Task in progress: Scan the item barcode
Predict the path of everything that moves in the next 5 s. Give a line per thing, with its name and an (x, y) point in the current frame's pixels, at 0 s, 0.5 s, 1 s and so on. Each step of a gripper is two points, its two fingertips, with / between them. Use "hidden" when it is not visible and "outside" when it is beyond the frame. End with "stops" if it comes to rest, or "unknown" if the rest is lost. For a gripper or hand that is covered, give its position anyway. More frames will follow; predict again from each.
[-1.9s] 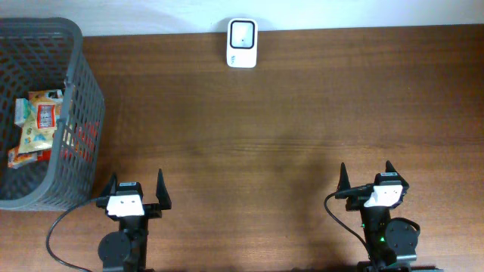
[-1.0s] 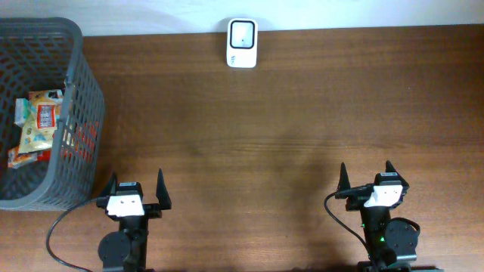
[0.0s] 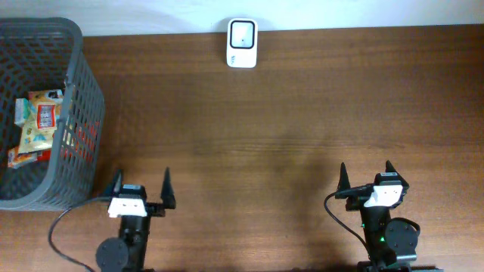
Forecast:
grey plastic basket: (39, 113) (39, 113) (39, 113) (39, 113) (39, 113) (38, 111) (36, 108) (35, 106) stops
yellow wet wipes pack: (42, 121) (42, 121) (42, 121) (42, 121) (42, 121) (42, 119) (41, 115) (41, 113) (35, 67) (196, 76) (269, 118)
red snack bag: (68, 144) (68, 144) (68, 144) (68, 144) (68, 143) (67, 142) (65, 139) (63, 136) stops
small orange tissue pack: (23, 156) (23, 156) hidden (23, 156) (23, 156) hidden hidden (17, 144) stops
left gripper: (120, 168)/(167, 167) (65, 151)/(145, 156) (11, 62)/(116, 60) outside (22, 121)/(32, 98) (36, 122)/(53, 96) (36, 125)/(52, 102) (29, 126)/(42, 102) (14, 86)/(21, 67) (174, 81)/(177, 67) (238, 82)/(242, 63)

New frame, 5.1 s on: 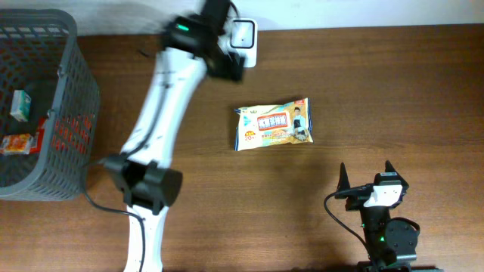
grey plastic basket: (34, 105) (34, 105) (34, 105) (34, 105) (34, 105) (34, 105) (34, 105) (34, 106) (34, 111) (35, 117) (38, 118)
red snack bag: (62, 135) (62, 135) (62, 135) (58, 141) (159, 125) (234, 112) (219, 111) stops
small green tissue pack: (21, 106) (21, 106) hidden hidden hidden (21, 106) (21, 106) (21, 107) (22, 110) (23, 115) (23, 118)
left gripper: (240, 80)/(244, 60) outside (39, 130)/(51, 110) (39, 134)/(47, 122) (151, 122)/(159, 113) (237, 110)/(247, 106) (138, 98)/(153, 94) (6, 89)/(23, 76) outside outside (18, 166)/(39, 135)

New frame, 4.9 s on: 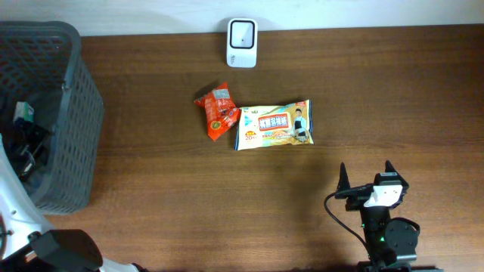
small orange tissue pack: hidden (26, 156) (26, 156) (28, 154) (22, 128) (161, 81) (232, 113) (267, 128) stops
left gripper: (23, 174)/(47, 142) (0, 136)/(8, 106) (21, 134)/(38, 113) (29, 151)/(44, 139) (15, 132)/(25, 116) (160, 93)/(162, 67) (229, 117)/(238, 104) (257, 106)/(270, 91) (4, 68)/(21, 53) (29, 106)/(50, 94) (35, 118)/(52, 113)

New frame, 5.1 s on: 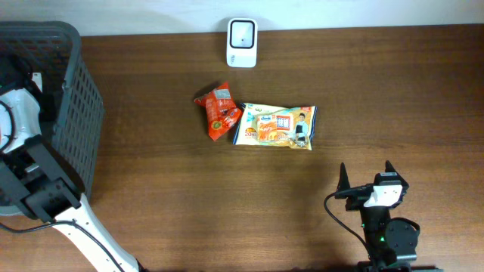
small green tissue pack: hidden (33, 122) hidden hidden (207, 48) (231, 87) (250, 118) stops
left gripper: (36, 121)/(53, 117) (30, 110)/(45, 106) (39, 121)/(53, 118) (122, 90)/(129, 79) (204, 59)/(206, 39) (211, 61)/(211, 36) (211, 62)/(210, 35) (184, 62)/(185, 42) (176, 59)/(178, 45) stops
right gripper: (343, 162)/(388, 160) (343, 162)/(388, 160) (343, 162)/(388, 160) (343, 162)/(388, 160) (343, 162)/(388, 160) (343, 162)/(388, 160) (340, 165)/(386, 159) (328, 176)/(375, 155) (323, 166)/(360, 135) (309, 110)/(293, 86) (253, 118)/(256, 101)

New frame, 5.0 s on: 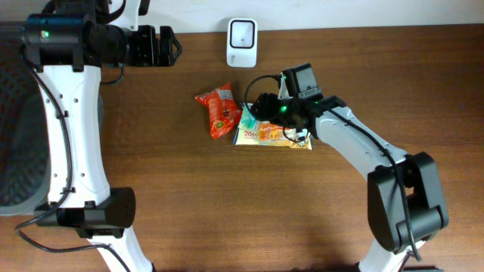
small green tissue pack: (250, 118) (250, 117) (253, 76) (256, 34) hidden hidden hidden hidden hidden (482, 132) (482, 132)
right gripper: (253, 118)/(256, 101) (245, 126)/(247, 107) (249, 86)/(252, 70) (253, 45)/(257, 33) (241, 49)/(244, 36) (251, 52)/(254, 40) (281, 49)/(281, 37) (314, 64)/(310, 53) (348, 80)/(339, 69) (274, 125)/(278, 111) (249, 150)/(259, 137)

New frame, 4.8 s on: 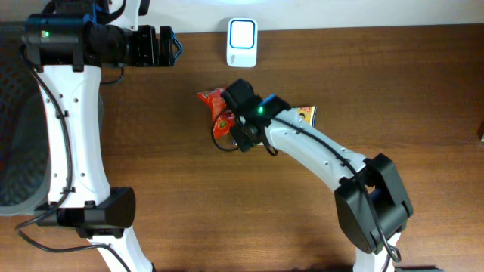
small orange tissue pack: hidden hidden (296, 123) (301, 128) (283, 123) (263, 104) (263, 73) (264, 66) (265, 66) (270, 67) (300, 80)
right gripper: (242, 150)/(251, 136) (260, 150)/(271, 138) (298, 137)/(298, 123) (312, 113)/(310, 104) (287, 123)/(289, 115) (270, 112)/(270, 105) (250, 63)/(247, 49) (260, 57)/(259, 41) (273, 66)/(273, 49) (273, 76)/(273, 59) (298, 80)/(298, 65)

